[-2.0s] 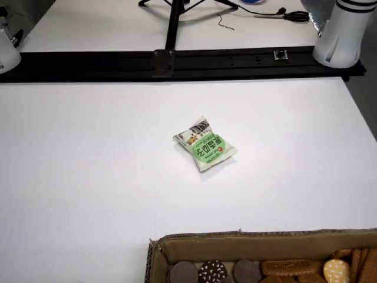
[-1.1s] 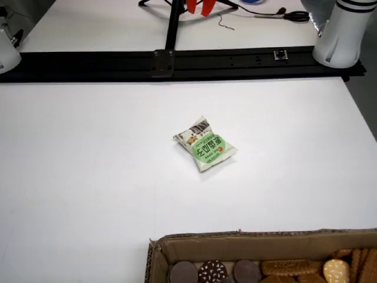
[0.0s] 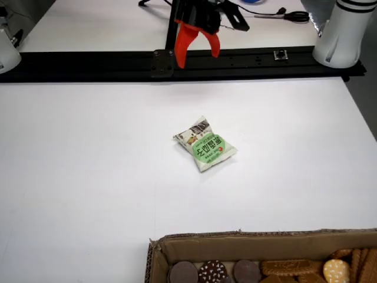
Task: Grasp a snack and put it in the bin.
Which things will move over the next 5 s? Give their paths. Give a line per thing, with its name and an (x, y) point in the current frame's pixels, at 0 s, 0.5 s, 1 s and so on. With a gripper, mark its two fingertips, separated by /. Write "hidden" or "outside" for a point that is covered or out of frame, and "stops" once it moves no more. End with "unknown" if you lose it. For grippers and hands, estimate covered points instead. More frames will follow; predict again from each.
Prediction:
green and white snack packet: (204, 144) (204, 144) (204, 144) (204, 144) (204, 144) (205, 145) (205, 146) (202, 148) (199, 149) (198, 148) (193, 144)
red two-finger gripper: (181, 68)/(216, 57) (174, 85)/(208, 75) (171, 104)/(204, 93) (179, 123)/(213, 112) (179, 140)/(214, 128) (181, 149)/(214, 137) (183, 152)/(216, 139) (183, 150)/(213, 138) (183, 151)/(210, 139) (184, 153)/(208, 140) (182, 148)/(200, 137)

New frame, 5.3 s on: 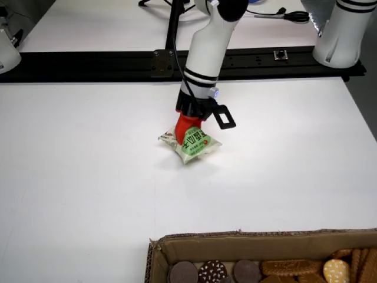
green and white snack packet: (190, 141) (191, 136) (198, 141) (221, 171) (254, 221) (210, 272) (197, 281) stops
red two-finger gripper: (181, 144)/(196, 135) (181, 141)/(198, 130) (184, 147)/(206, 133) (203, 178)/(229, 160) (231, 227)/(262, 201) (221, 261)/(256, 251) (193, 240)/(217, 236) (162, 207)/(172, 205) (146, 167)/(150, 166) (140, 123)/(143, 122) (140, 78)/(143, 77)

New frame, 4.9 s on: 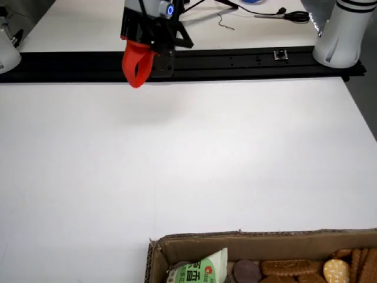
red two-finger gripper: (135, 87)/(138, 87) (146, 52)/(149, 51) (138, 56)/(141, 55) (144, 61)/(147, 60) (142, 44)/(145, 44) (148, 30)/(151, 30) (155, 22)/(158, 22) (159, 21)/(161, 21) stops

